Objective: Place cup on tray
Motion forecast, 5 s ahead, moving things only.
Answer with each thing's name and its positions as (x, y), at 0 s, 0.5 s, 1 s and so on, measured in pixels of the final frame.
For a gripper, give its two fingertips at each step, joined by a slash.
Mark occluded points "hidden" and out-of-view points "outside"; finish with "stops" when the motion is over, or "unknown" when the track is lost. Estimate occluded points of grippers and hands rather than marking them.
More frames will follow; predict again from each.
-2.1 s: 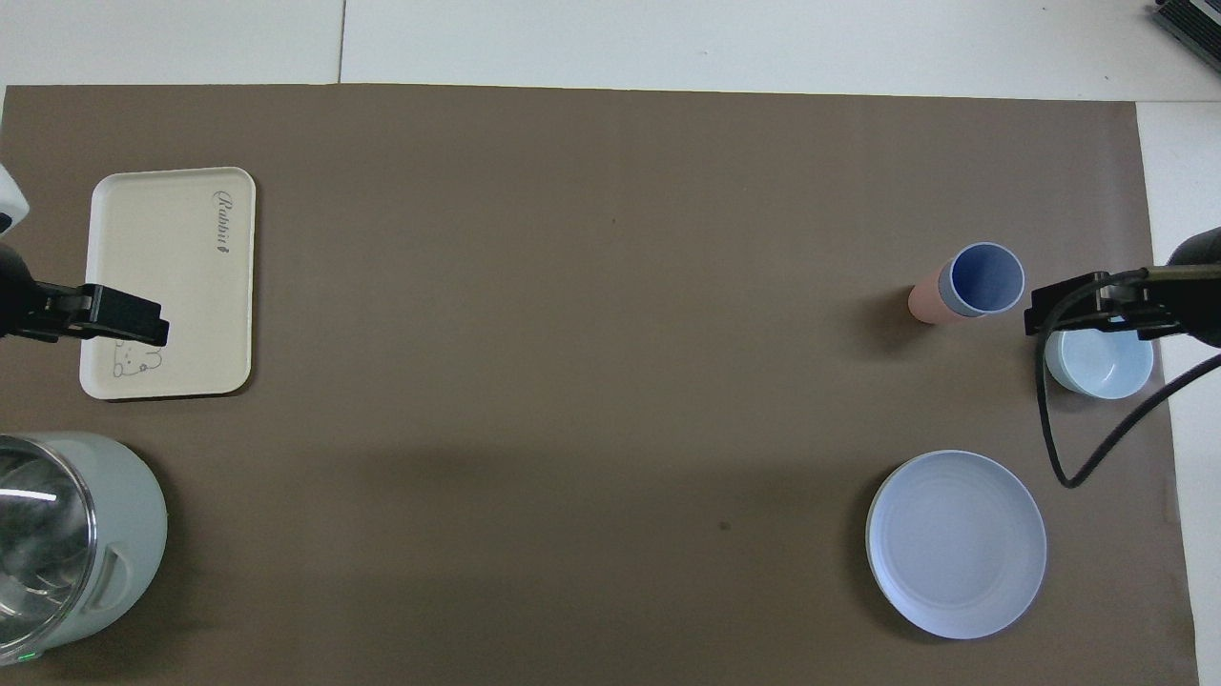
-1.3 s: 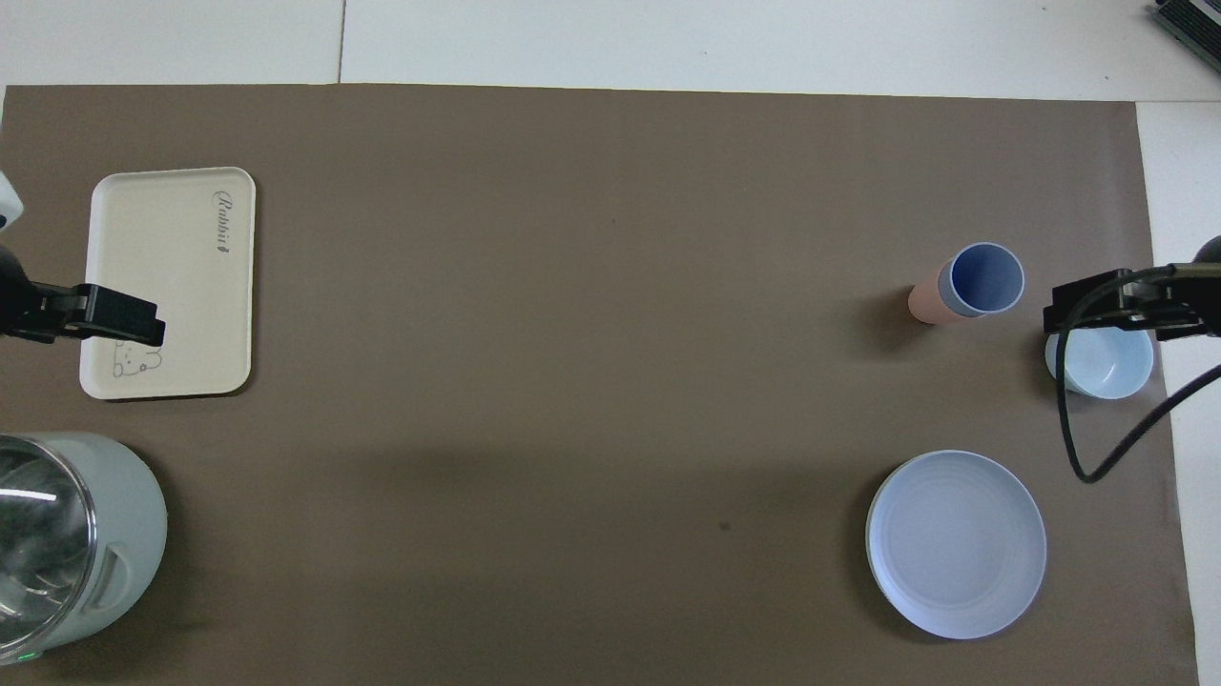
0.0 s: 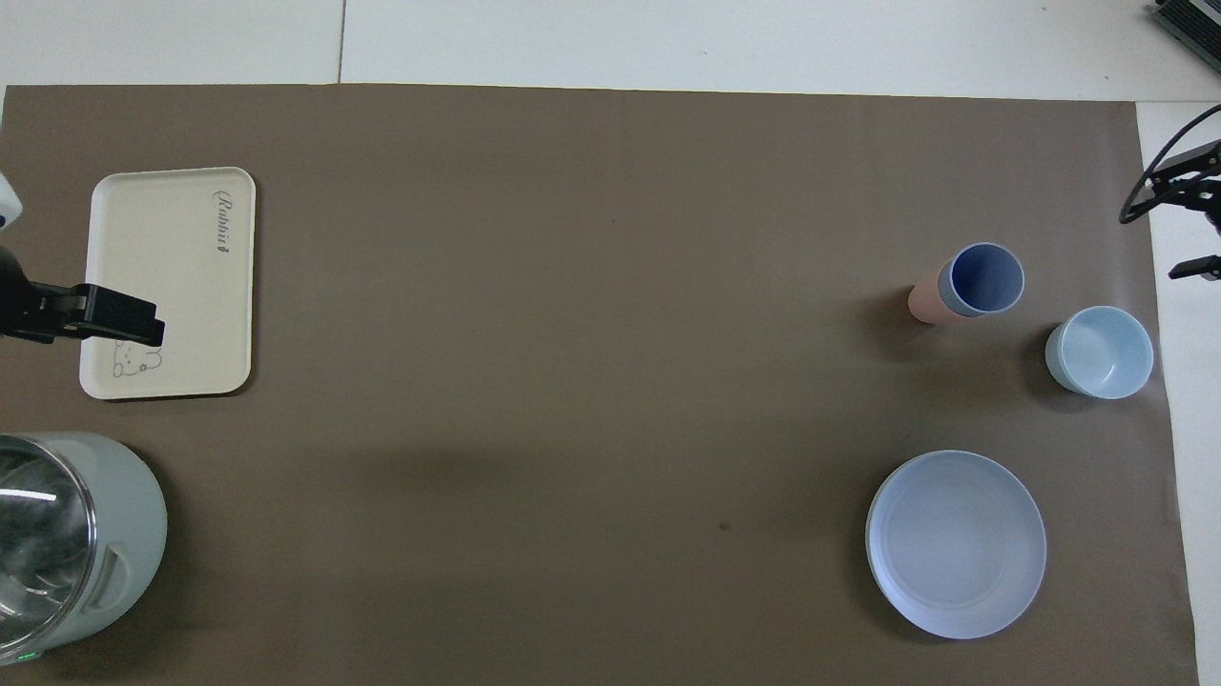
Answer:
blue cup: (973, 284) (973, 284) (973, 284) (972, 284) (969, 285) (963, 283) (940, 270) (863, 244) (745, 240) (645, 268) (643, 266)
pink cup: (952, 293) (952, 293) (952, 293) (951, 293) (949, 294) (943, 292) (922, 278) (855, 256) (746, 253) (651, 276) (651, 275)
robot's left gripper: (153, 332)/(51, 331) (153, 332)/(51, 331) (153, 332)/(51, 331) (153, 332)/(51, 331) (153, 332)/(50, 331) (153, 332)/(50, 331) (155, 335)/(53, 334) (186, 351)/(84, 345) (254, 301)/(165, 328) (514, 260)/(445, 318) (594, 275)/(540, 315)
robot's right gripper: (1175, 267)/(1131, 208) (1085, 271)/(1061, 211) (1023, 286)/(1007, 232) (968, 309)/(957, 256) (942, 321)/(934, 269) (929, 325)/(923, 273) (912, 311)/(908, 261) (842, 298)/(840, 244) (739, 298)/(738, 238) (653, 325)/(649, 264) (652, 325)/(648, 263)

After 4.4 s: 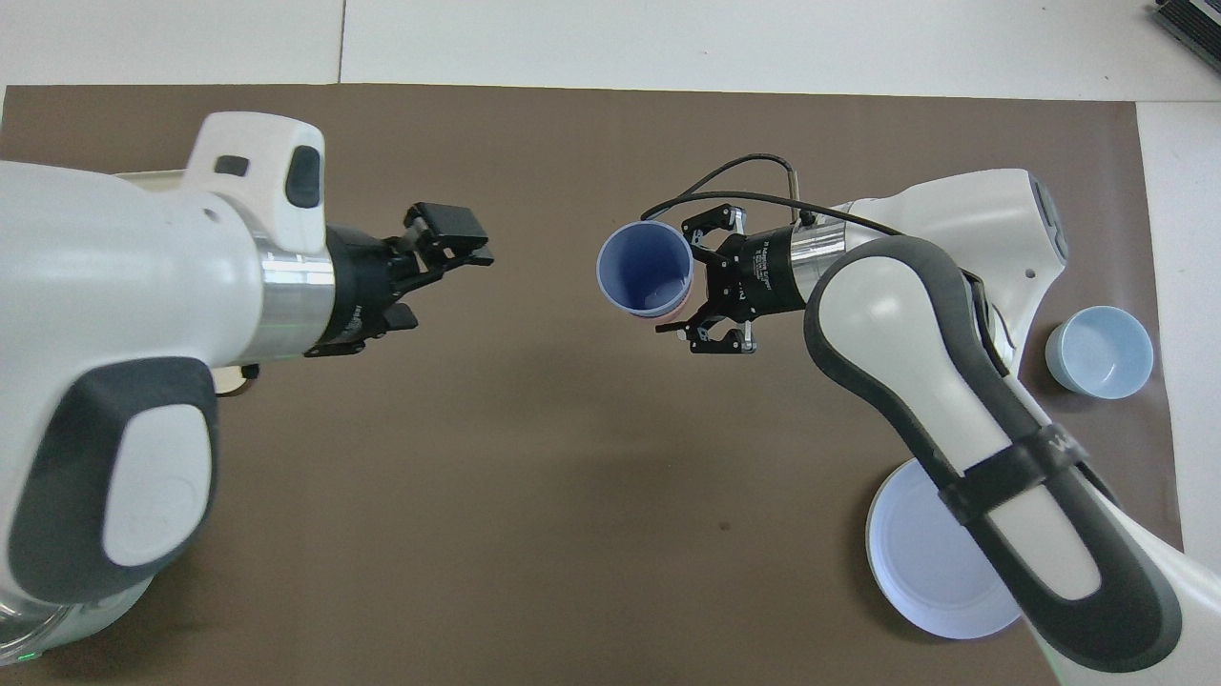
blue cup: (645, 269) (644, 266) (642, 264) (641, 261) (614, 239) (495, 222) (296, 220) (149, 277) (146, 305) stops
pink cup: (651, 276) (651, 275) (651, 274) (651, 272) (651, 272) (697, 255) (789, 232) (882, 262) (916, 281) (929, 292) (944, 298)
robot's left gripper: (476, 249)/(406, 309) (589, 278)/(535, 319) (615, 250)/(566, 284) (608, 265)/(599, 271) (588, 259)/(583, 263) (472, 210)/(467, 215) (245, 242)/(241, 245) (100, 286)/(97, 288) (115, 299)/(97, 309) (129, 271)/(53, 282) (259, 304)/(172, 299)
robot's right gripper: (660, 324)/(656, 262) (652, 325)/(648, 263) (652, 325)/(648, 263) (658, 316)/(656, 254) (657, 316)/(655, 254) (679, 296)/(682, 234) (781, 277)/(791, 219) (864, 304)/(869, 252) (893, 315)/(898, 264) (907, 327)/(910, 277) (921, 330)/(925, 281)

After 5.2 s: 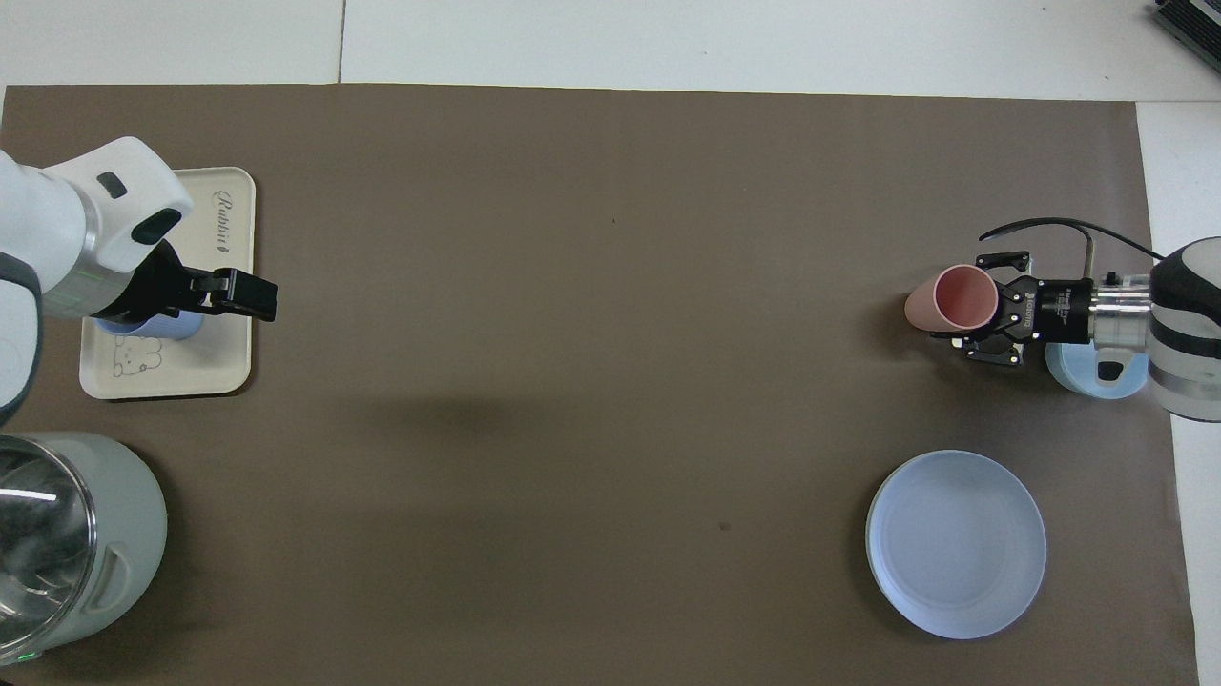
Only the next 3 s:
robot's left gripper: (270, 308)/(182, 306) (194, 319)/(91, 320) (164, 332)/(66, 328) (151, 342)/(49, 337) stops
robot's right gripper: (929, 331)/(934, 282) (953, 342)/(959, 279) (1057, 357)/(1041, 292) (1088, 375)/(1027, 328) (996, 360)/(912, 345) (1060, 293)/(964, 276) (1102, 299)/(1000, 285)

